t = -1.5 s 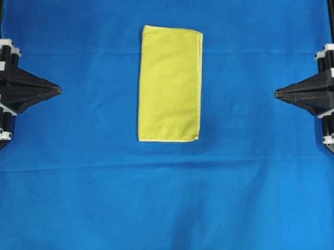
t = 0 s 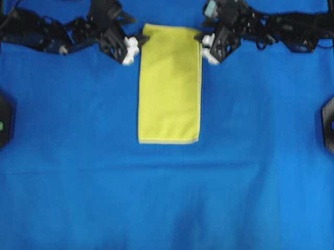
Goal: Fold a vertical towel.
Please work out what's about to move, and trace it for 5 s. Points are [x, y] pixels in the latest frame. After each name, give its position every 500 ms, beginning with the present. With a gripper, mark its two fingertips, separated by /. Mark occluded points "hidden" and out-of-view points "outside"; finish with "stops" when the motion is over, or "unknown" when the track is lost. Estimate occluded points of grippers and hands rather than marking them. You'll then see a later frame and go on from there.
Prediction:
yellow towel: [170, 84] [171, 83] [171, 82] [174, 72] [178, 63] [178, 73] [178, 83] [178, 87] [178, 90] stops
robot's left gripper: [136, 19]/[151, 40] [144, 18]/[157, 34] [152, 30]/[155, 34] [154, 12]/[157, 16] [154, 5]/[157, 9] [151, 26]/[153, 32] [150, 78]/[151, 84] [152, 102]/[152, 107] [154, 95]/[155, 119] [149, 113]/[147, 138] [128, 96]/[125, 126]
robot's right gripper: [193, 43]/[206, 20] [193, 38]/[205, 18] [199, 36]/[203, 28] [201, 21]/[206, 13] [202, 8]/[207, 0] [210, 31]/[215, 21] [209, 74]/[212, 65] [205, 98]/[207, 89] [203, 112]/[207, 90] [209, 135]/[210, 106] [232, 115]/[232, 77]

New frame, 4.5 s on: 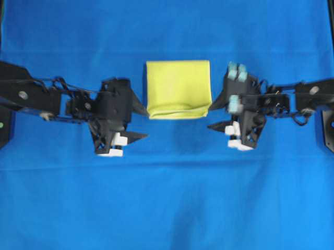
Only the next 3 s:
robot's left gripper: [149, 113]/[147, 138] [126, 94]/[123, 125] [64, 81]/[60, 114] [38, 90]/[34, 120] stops
robot's right gripper: [209, 134]/[211, 105] [235, 114]/[235, 76] [291, 102]/[291, 60] [299, 111]/[300, 76] stops

